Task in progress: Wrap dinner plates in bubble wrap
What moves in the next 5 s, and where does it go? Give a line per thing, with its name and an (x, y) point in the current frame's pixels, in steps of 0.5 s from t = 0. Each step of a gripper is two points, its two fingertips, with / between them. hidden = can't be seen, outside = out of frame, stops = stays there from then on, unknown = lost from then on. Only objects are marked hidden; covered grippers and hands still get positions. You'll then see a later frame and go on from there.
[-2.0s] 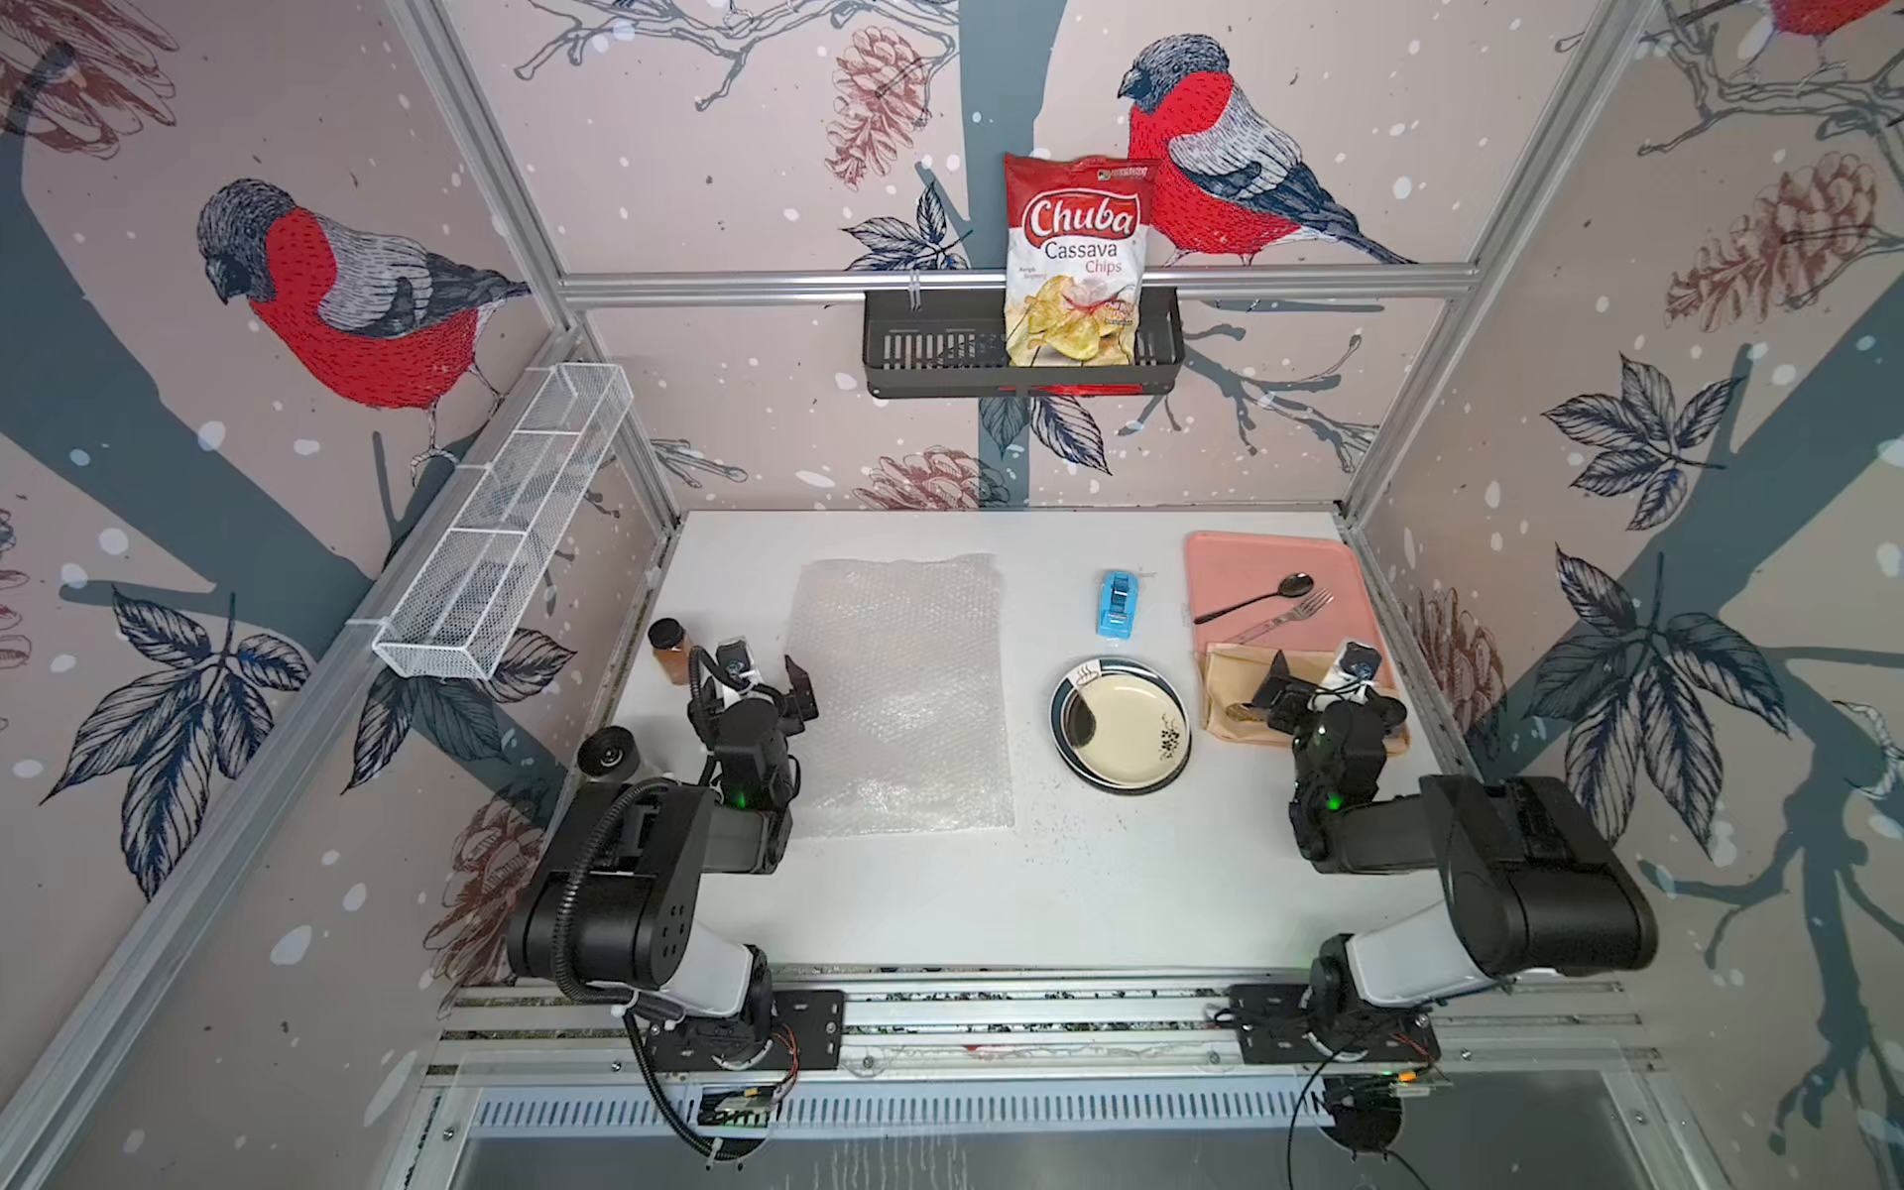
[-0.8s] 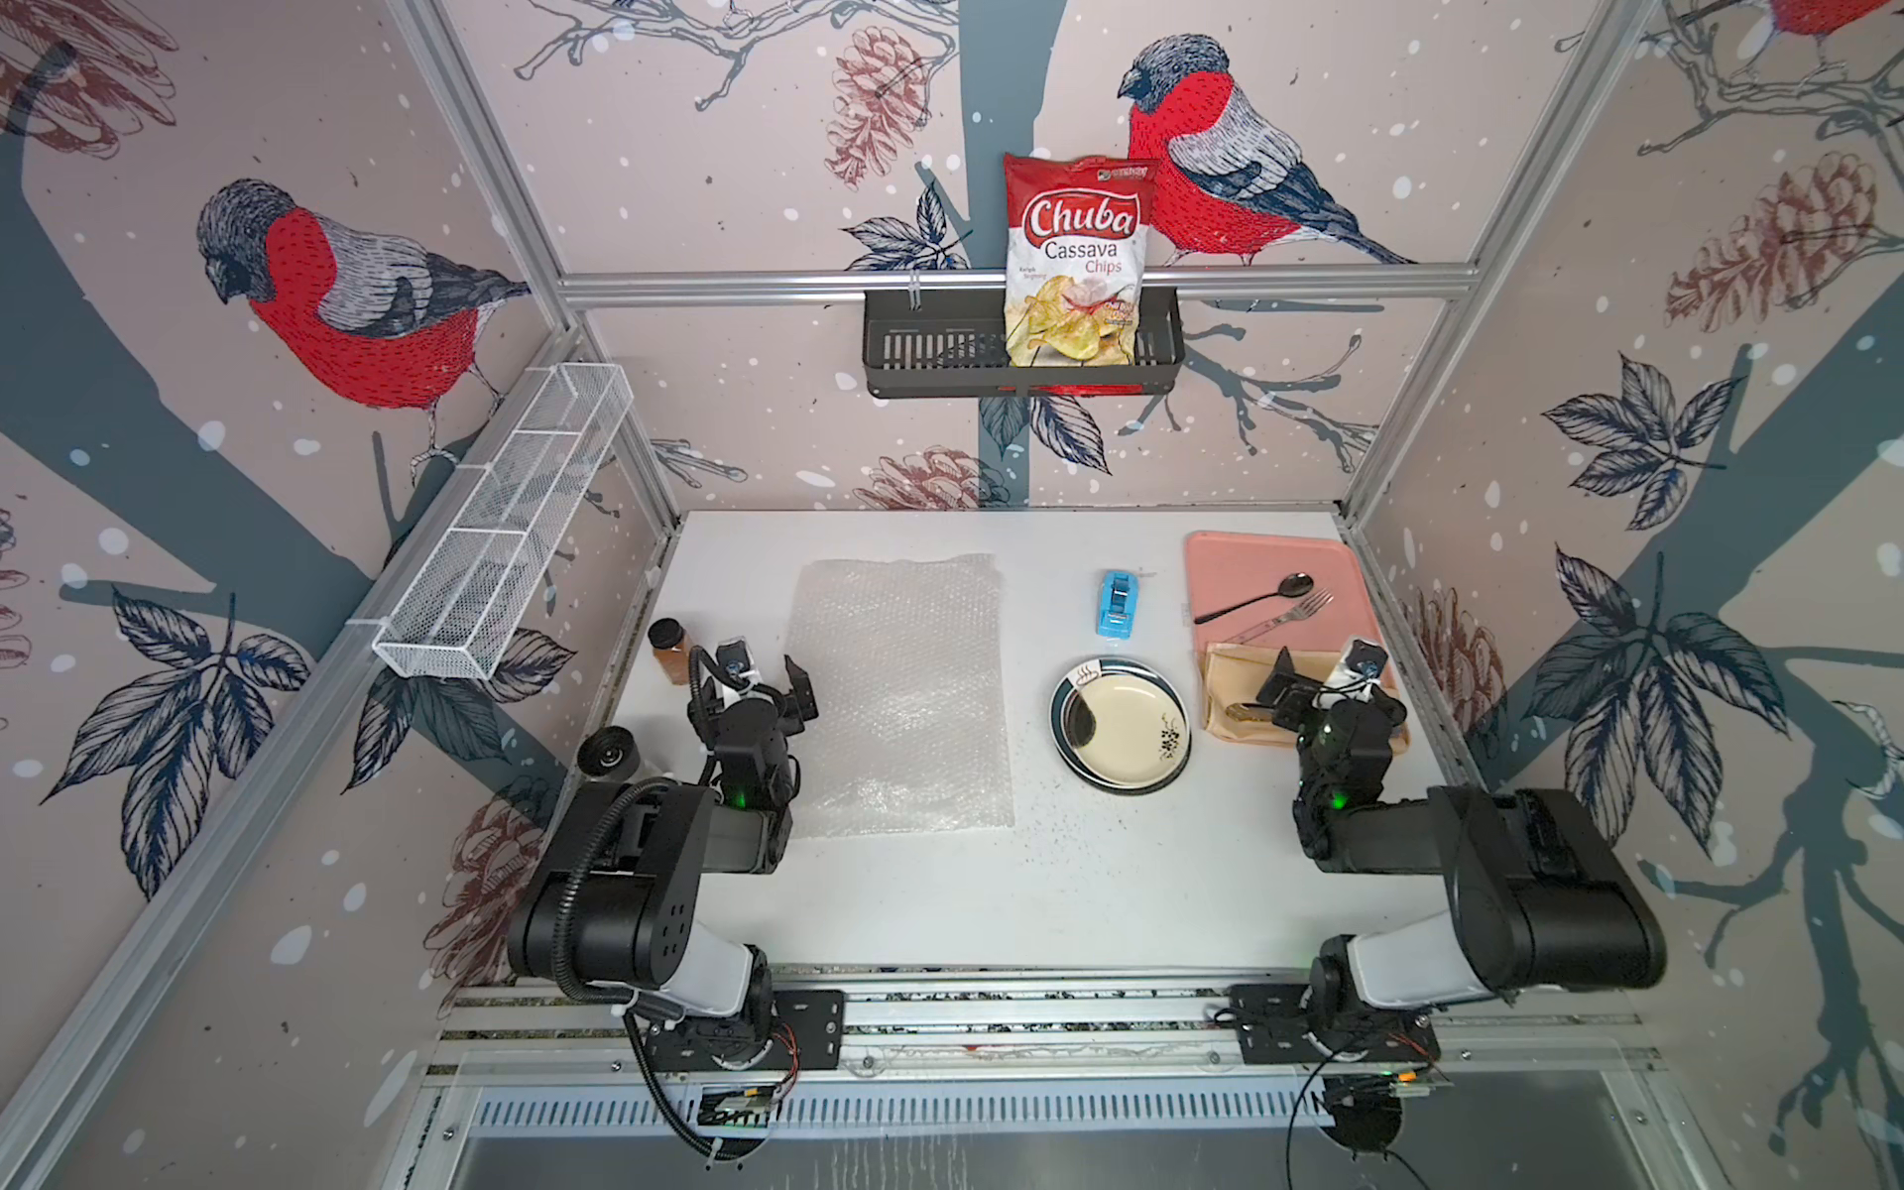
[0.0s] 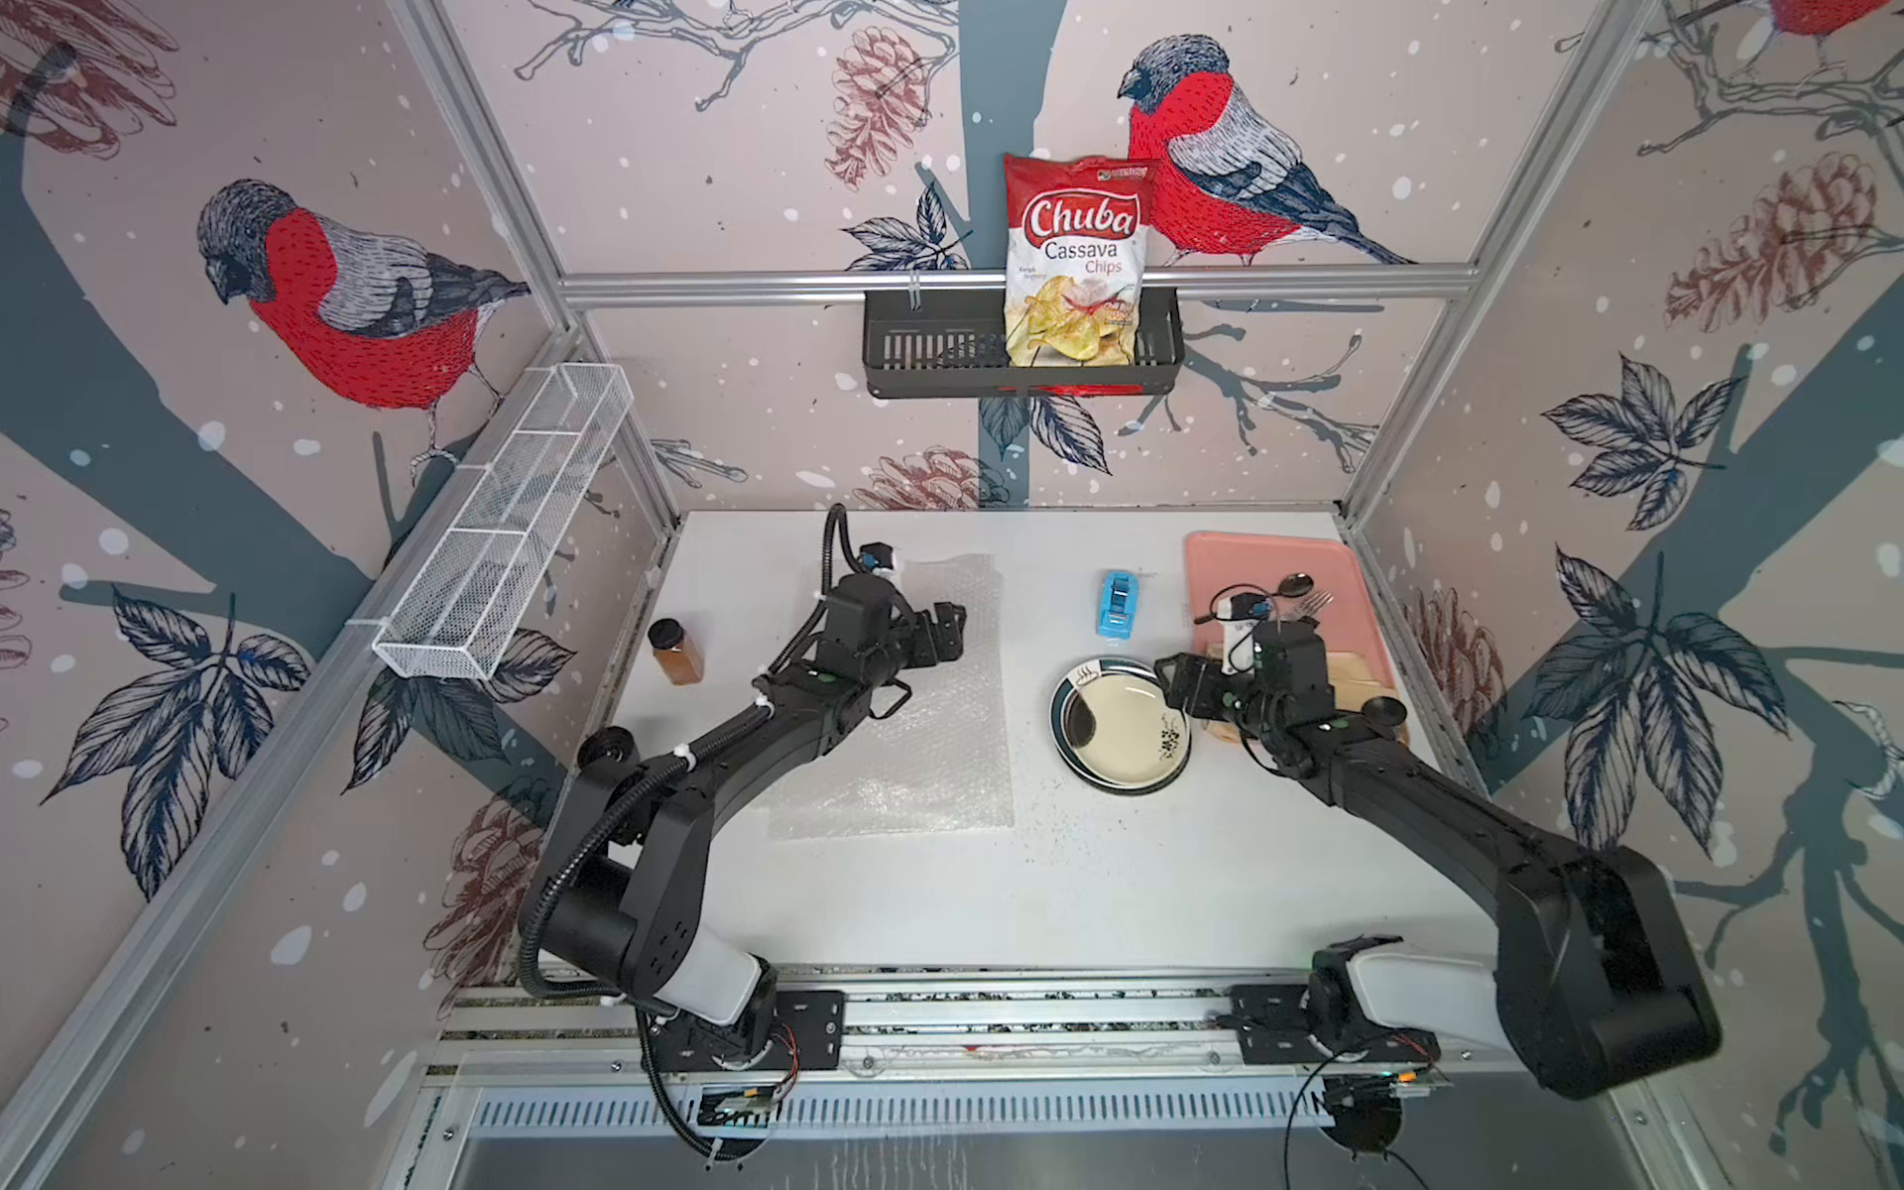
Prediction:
small cream plate: (1119, 726) (1117, 726) (1115, 726) (1113, 726) (1115, 726) (1121, 726) (1131, 721) (1095, 687) (943, 656) (886, 673) (880, 688)
robot's left gripper: (903, 617)/(962, 609) (1021, 677)/(1065, 672) (1050, 687)/(1088, 682) (1063, 684)/(1095, 682) (1065, 704)/(1092, 705) (1075, 708)/(1085, 708) (1089, 704)/(1090, 704) (1060, 665)/(1061, 665) (868, 667)/(869, 666) (841, 679)/(842, 678) (826, 698)/(838, 688)
robot's right gripper: (1161, 665)/(1209, 673) (1154, 699)/(1188, 706) (1148, 712)/(1176, 718) (1147, 701)/(1176, 706) (1149, 701)/(1178, 705) (1151, 701)/(1180, 705) (1170, 691)/(1197, 698) (1191, 666)/(1218, 674) (1143, 658)/(1169, 664) (1089, 661)/(1116, 663) (1066, 663)/(1095, 664)

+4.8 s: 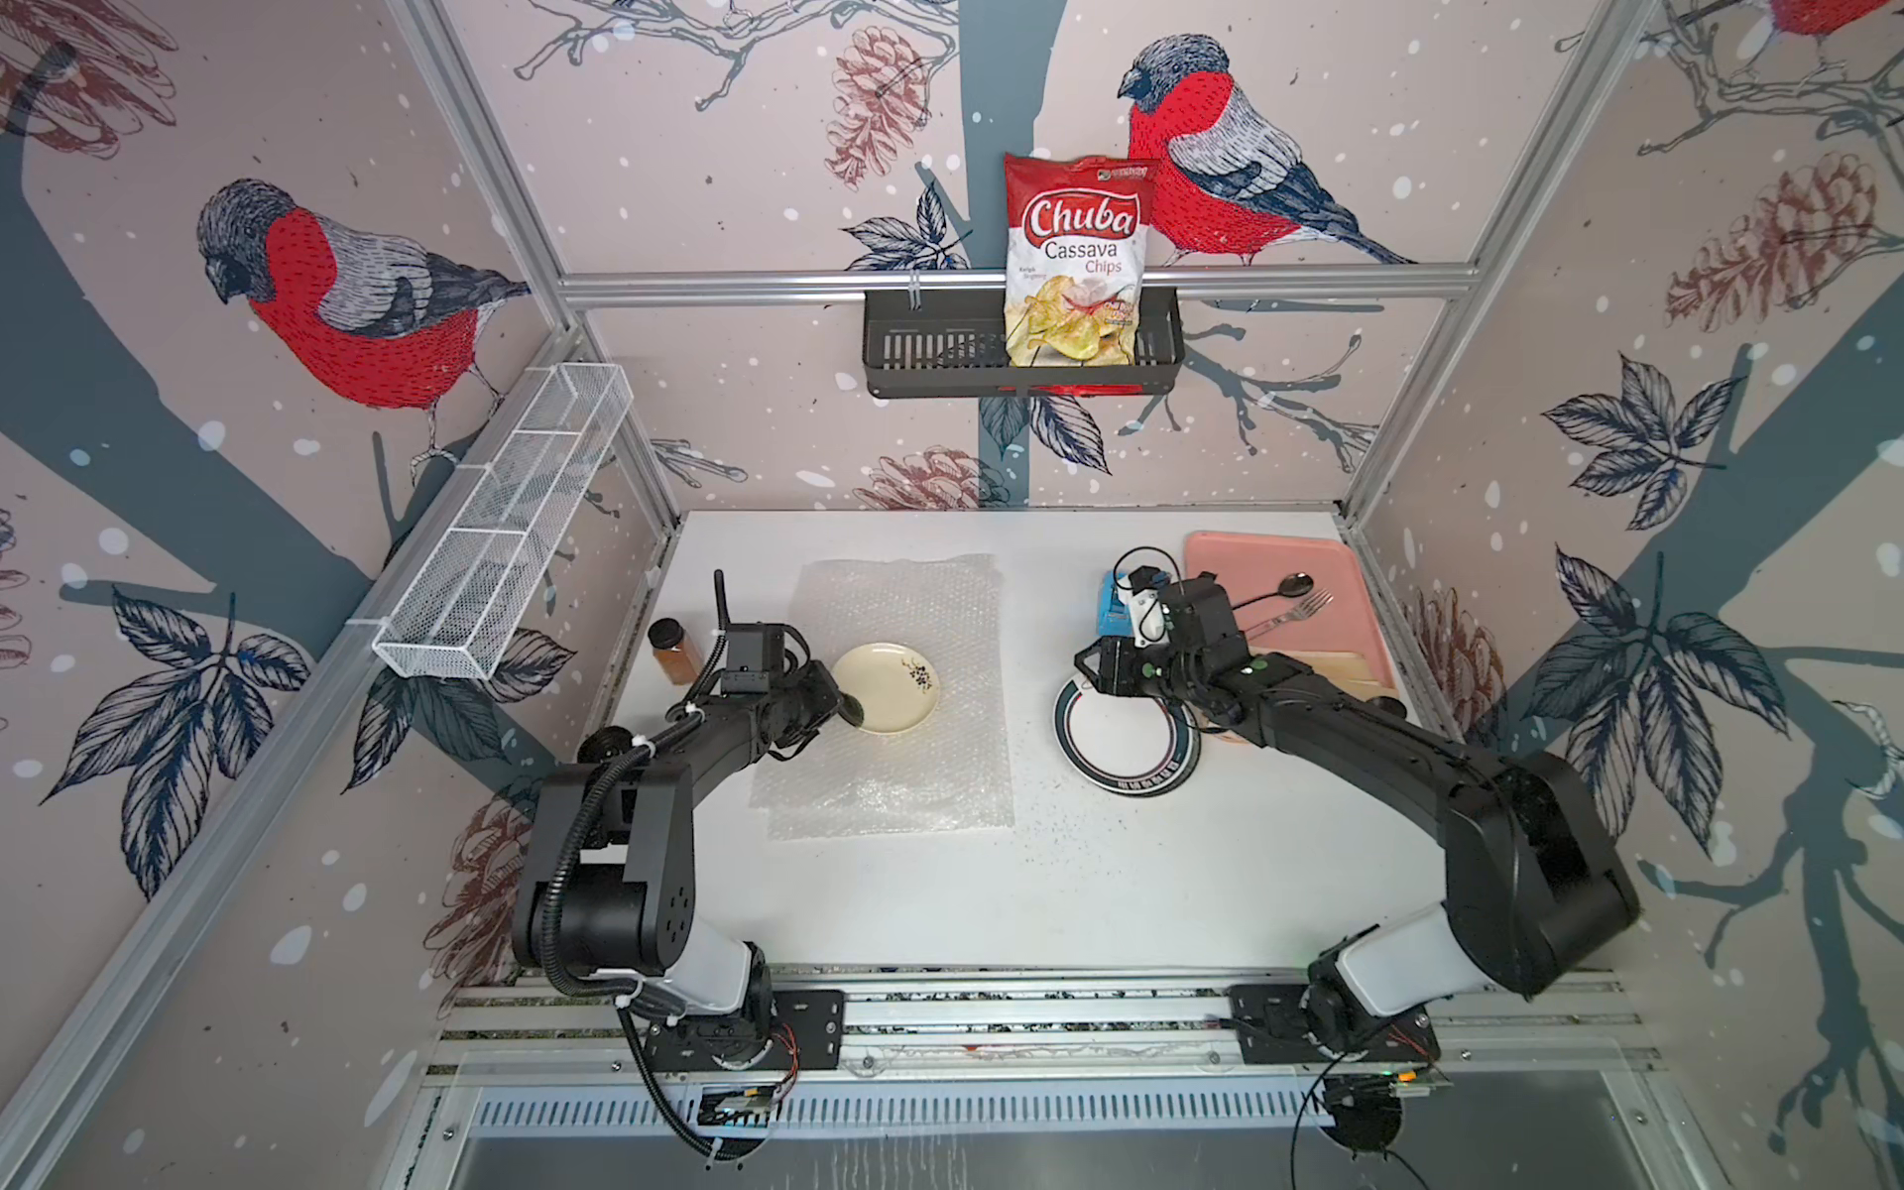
robot's left gripper: (836, 693)/(837, 693) (790, 728)/(826, 698) (738, 818)/(765, 787) (742, 805)/(748, 797) (750, 799)/(774, 773) (763, 807)/(785, 783) (767, 772)/(767, 772) (813, 713)/(813, 713) (863, 672)/(863, 672) (861, 683)/(889, 655) (864, 681)/(891, 654)
robot's right gripper: (1076, 660)/(1104, 662) (1041, 664)/(1071, 662) (1022, 670)/(1050, 667) (1014, 673)/(1041, 671) (1001, 673)/(1028, 669) (998, 678)/(1024, 674) (993, 675)/(1021, 671) (983, 682)/(1010, 677) (991, 702)/(1018, 694) (968, 786)/(998, 764) (947, 800)/(974, 784)

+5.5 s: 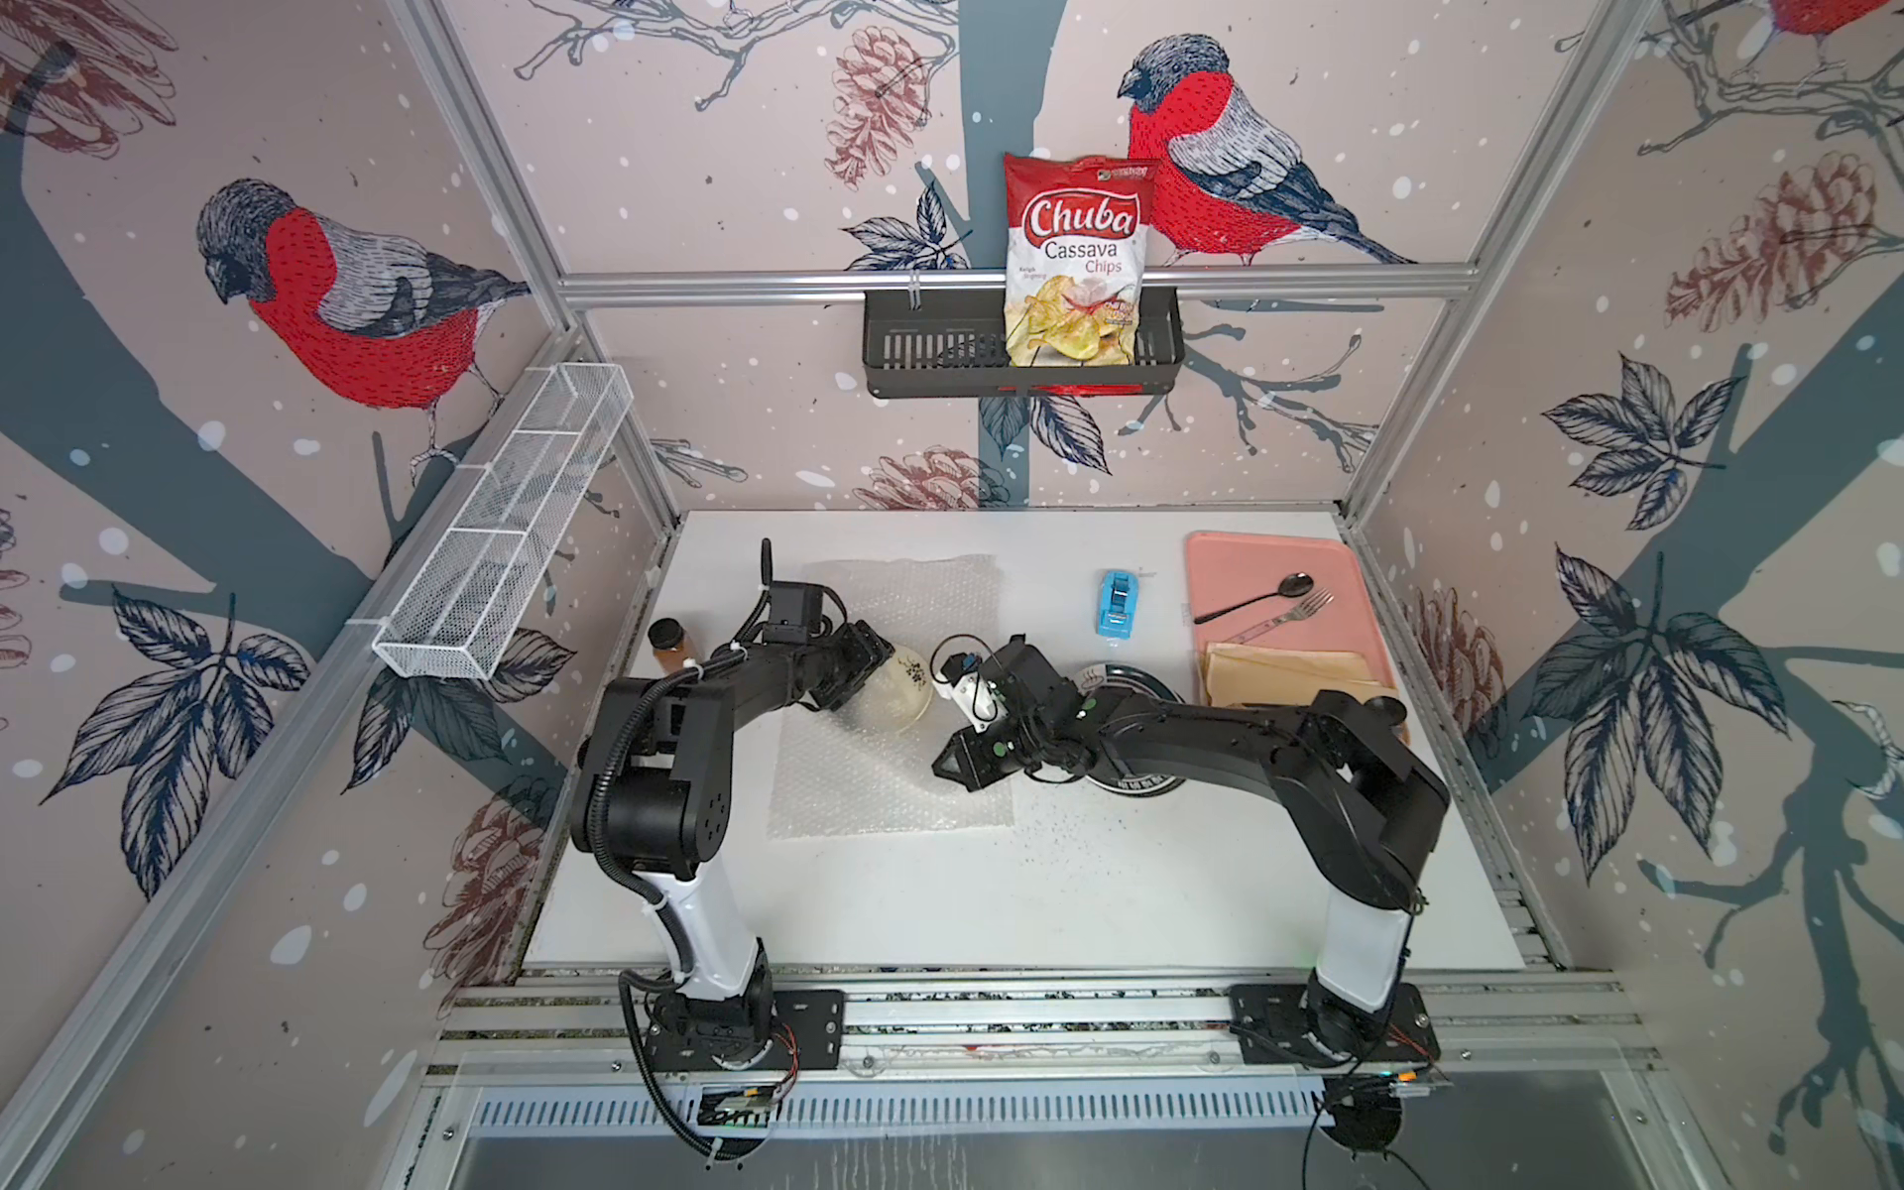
robot's left gripper: (861, 682)/(891, 652) (865, 680)/(891, 647) (862, 683)/(887, 647) (861, 692)/(885, 654) (838, 676)/(862, 638) (819, 727)/(841, 697) (824, 755)/(833, 743) (776, 710)/(785, 700) (833, 681)/(834, 679) (862, 689)/(862, 689) (858, 679)/(860, 676)
robot's right gripper: (935, 769)/(940, 766) (885, 694)/(889, 695) (886, 675)/(891, 677) (881, 671)/(888, 675) (877, 676)/(891, 683) (880, 678)/(899, 687) (877, 671)/(893, 680) (877, 668)/(892, 676) (878, 668)/(893, 676) (857, 657)/(871, 664) (857, 670)/(872, 677)

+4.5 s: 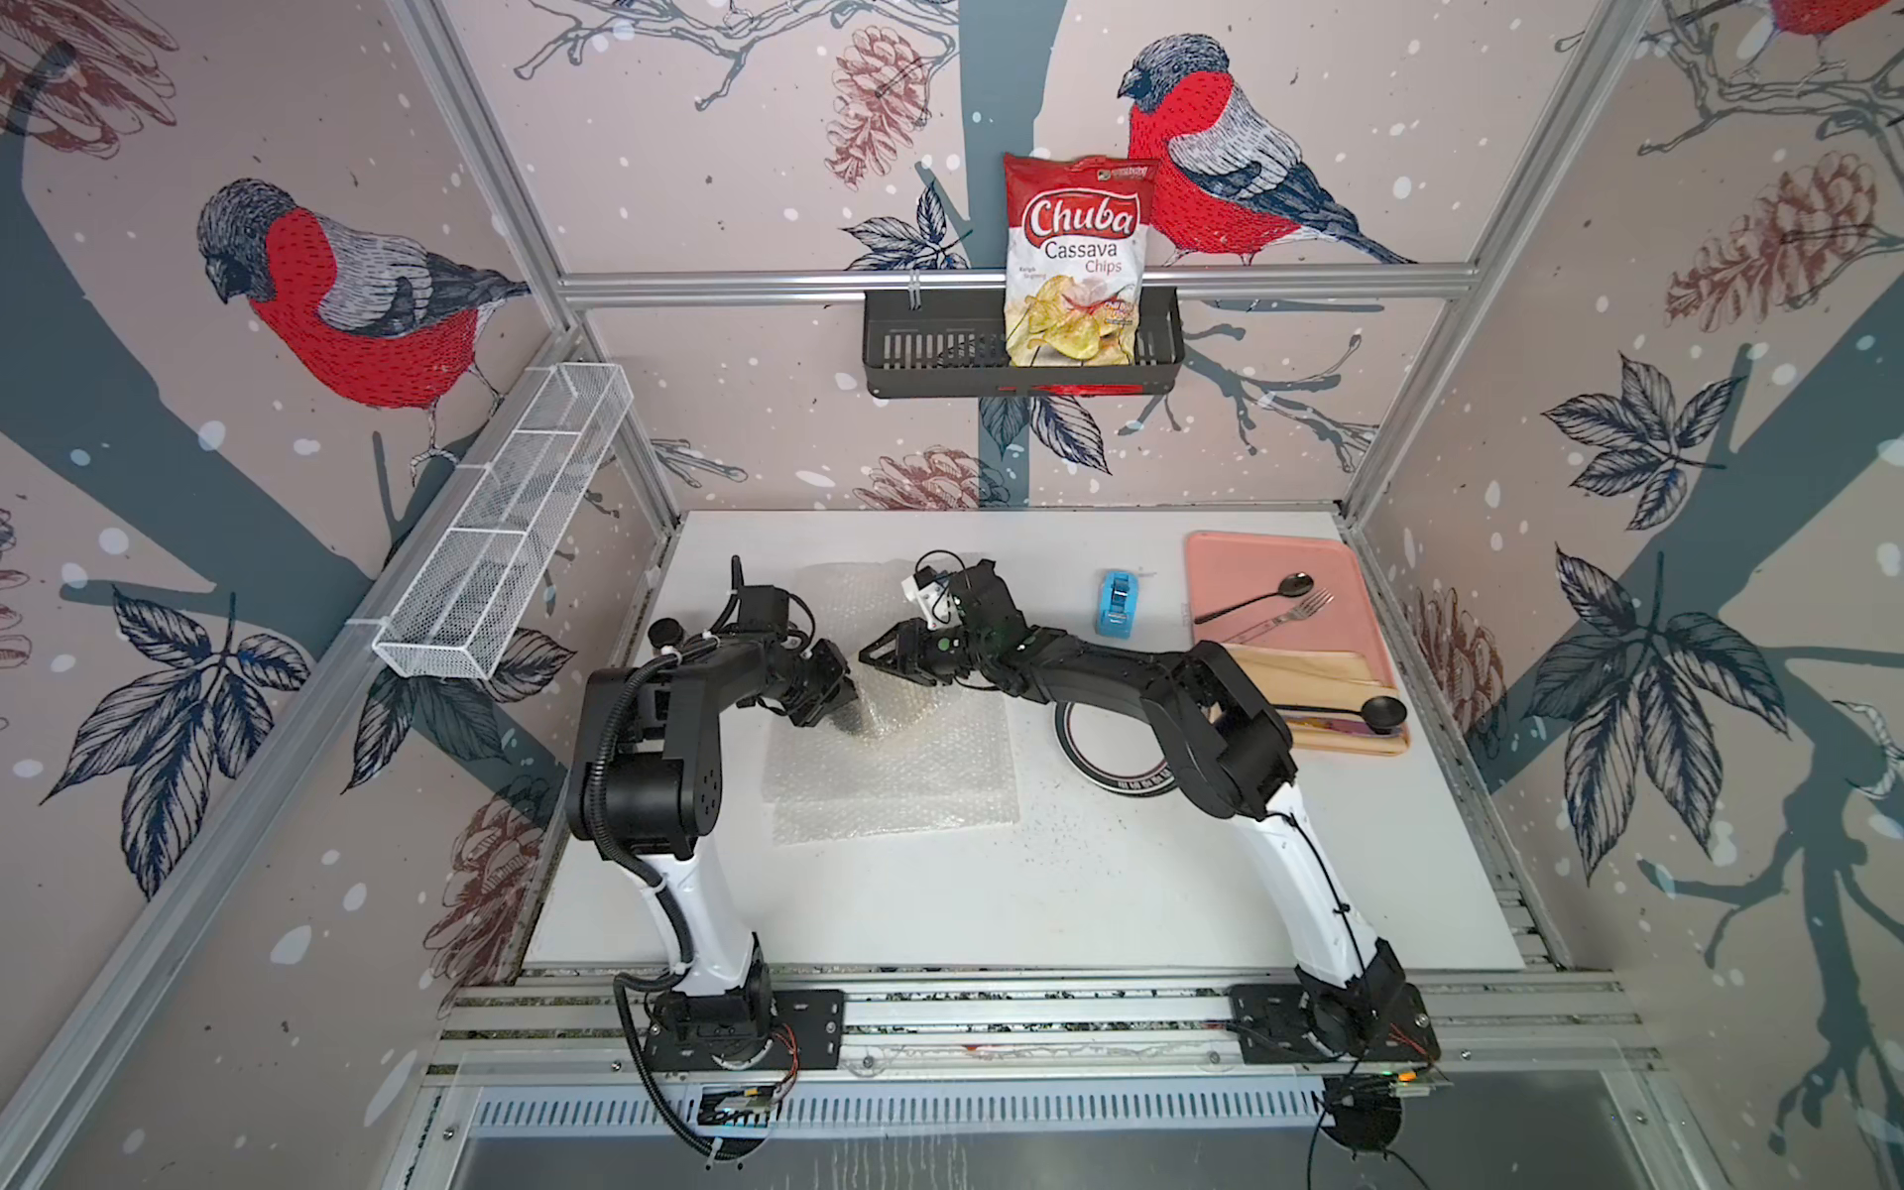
robot's right gripper: (859, 658)/(873, 664) (857, 669)/(871, 676) (860, 666)/(876, 675) (863, 662)/(877, 671) (860, 660)/(874, 670) (891, 616)/(906, 628) (984, 588)/(1004, 599) (978, 575)/(994, 584) (975, 572)/(979, 574) (934, 589)/(935, 589) (877, 684)/(878, 684)

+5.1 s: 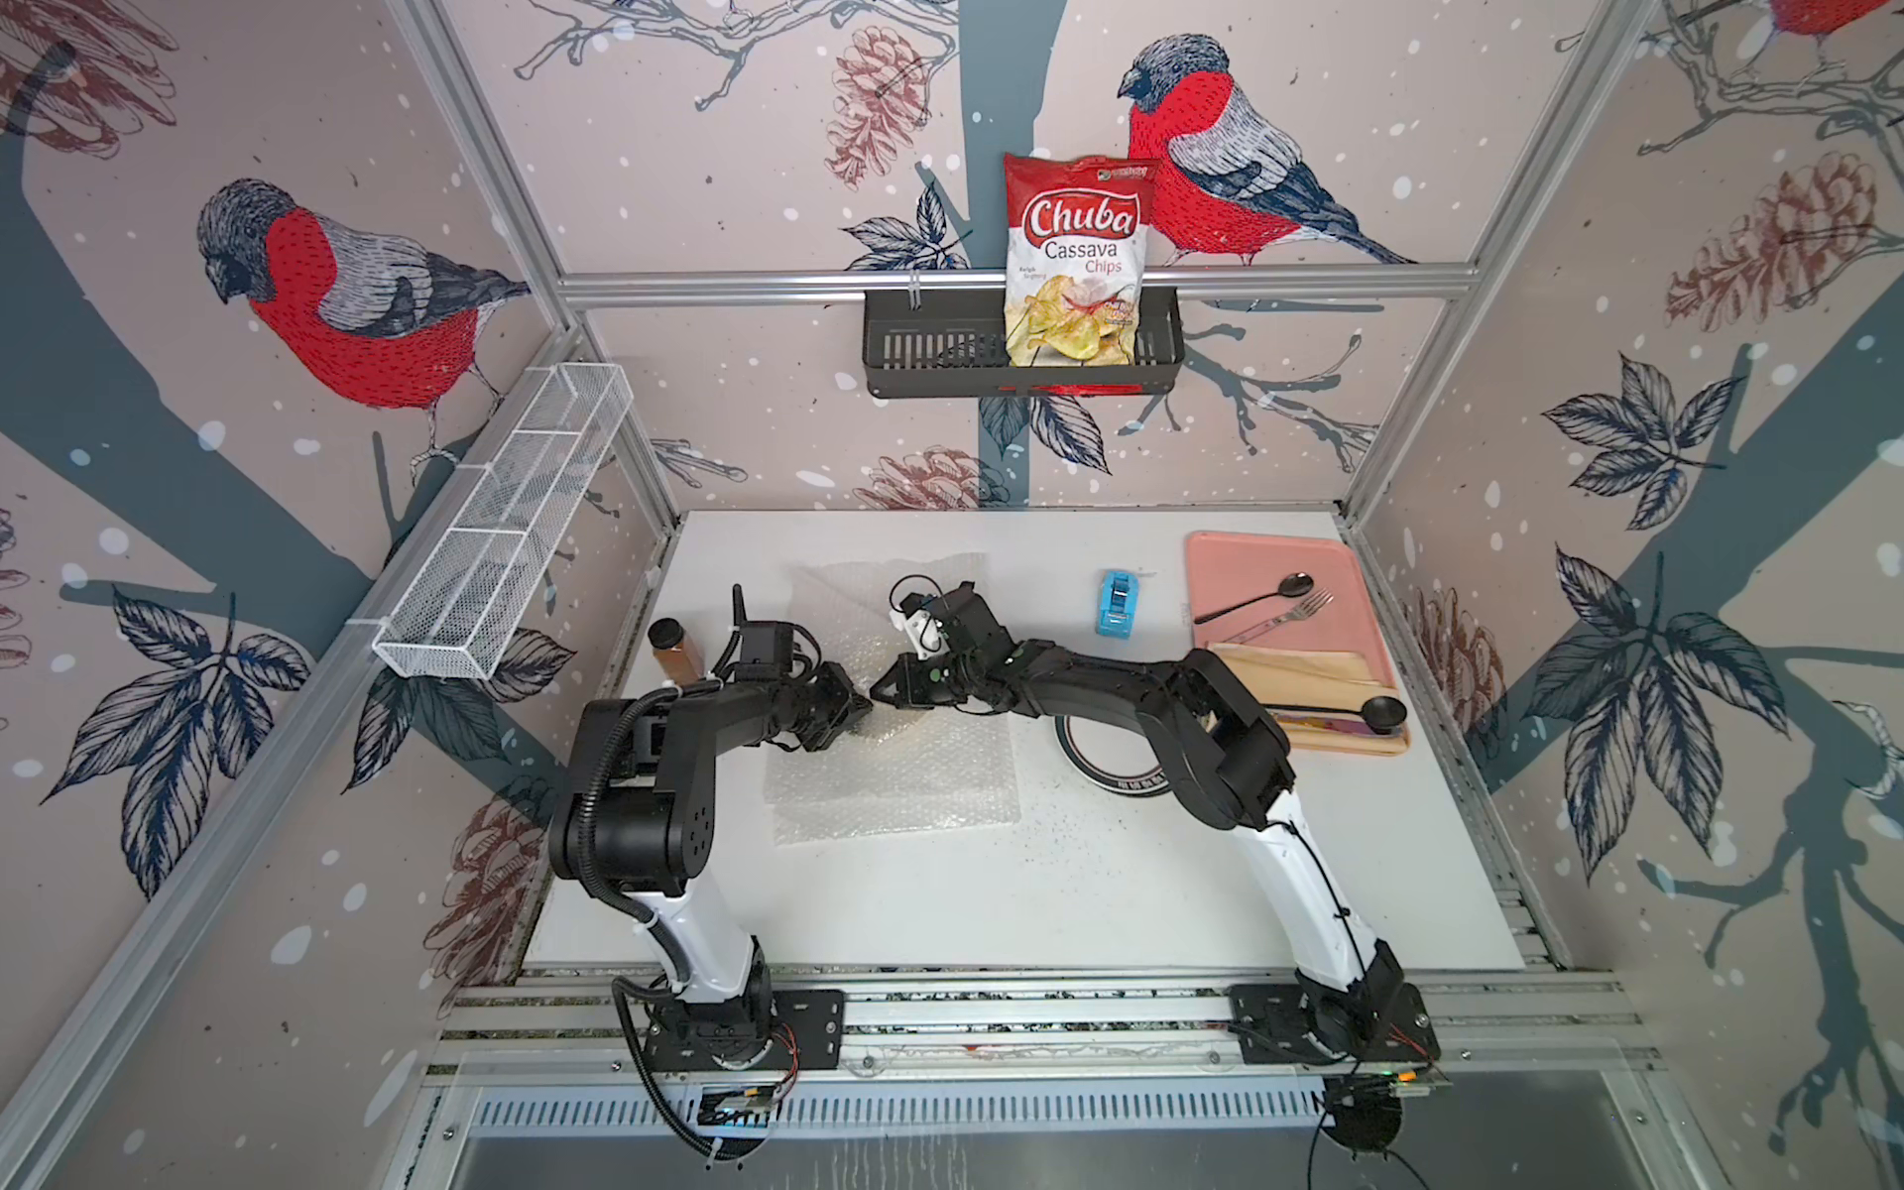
robot's left gripper: (870, 705)/(870, 705) (865, 702)/(870, 696) (782, 633)/(805, 597) (780, 584)/(798, 556) (789, 573)/(789, 573) (830, 605)/(830, 605) (883, 630)/(883, 630) (886, 698)/(886, 698) (888, 709)/(888, 709) stops
robot's right gripper: (871, 693)/(872, 693) (872, 709)/(872, 709) (873, 707)/(874, 707) (874, 703)/(875, 703) (877, 699)/(878, 699) (880, 696)/(881, 696) (883, 697)/(884, 697) (886, 697)/(890, 698) (907, 666)/(914, 668) (881, 664)/(887, 665) (904, 680)/(909, 680)

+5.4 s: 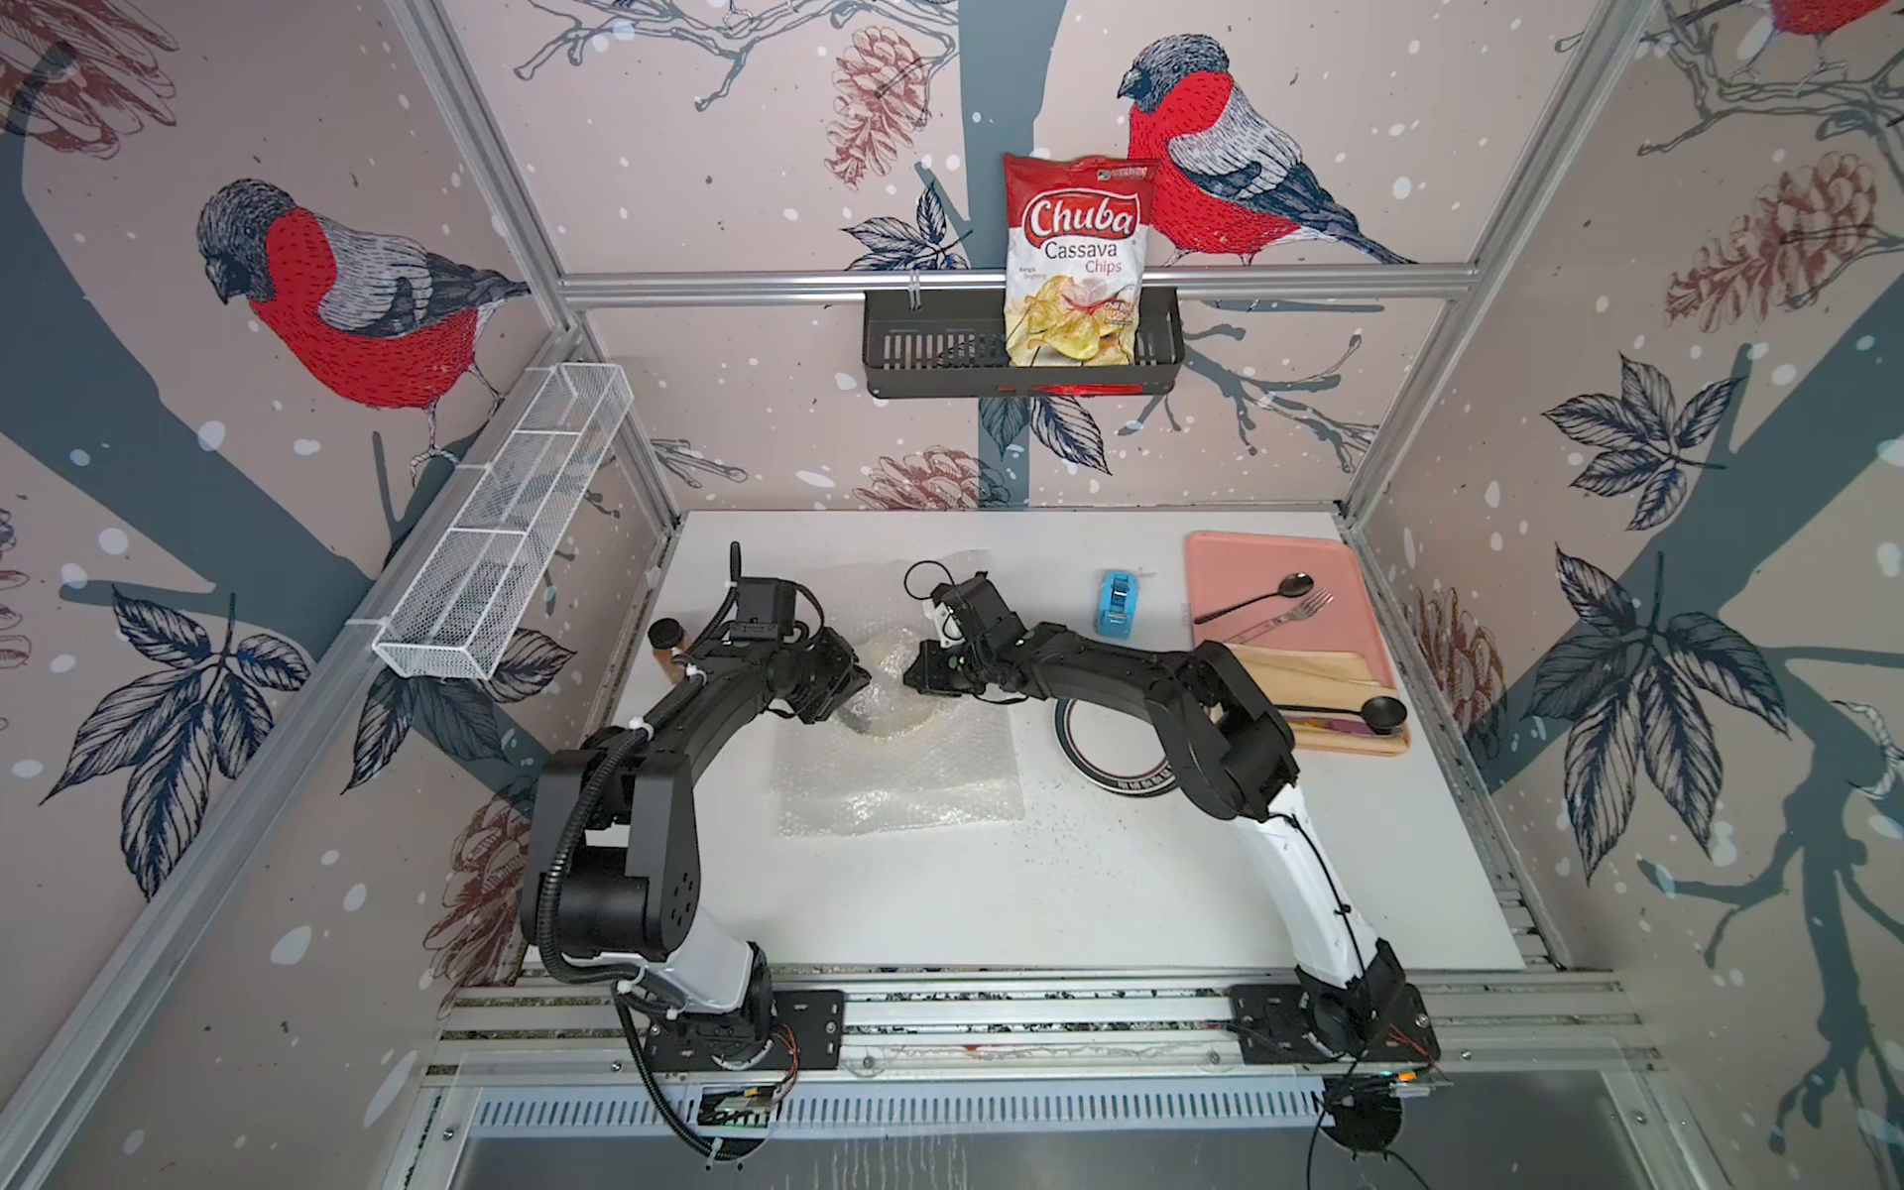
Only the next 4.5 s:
robot's left gripper: (867, 677)/(869, 675) (890, 668)/(890, 668) (886, 711)/(886, 711) stops
robot's right gripper: (904, 679)/(908, 680) (902, 678)/(906, 678) (906, 660)/(912, 661) (1045, 624)/(1060, 630) (1118, 645)/(1139, 653) (1106, 627)/(1125, 634) (1099, 634)/(1116, 640) (1103, 634)/(1108, 636) stops

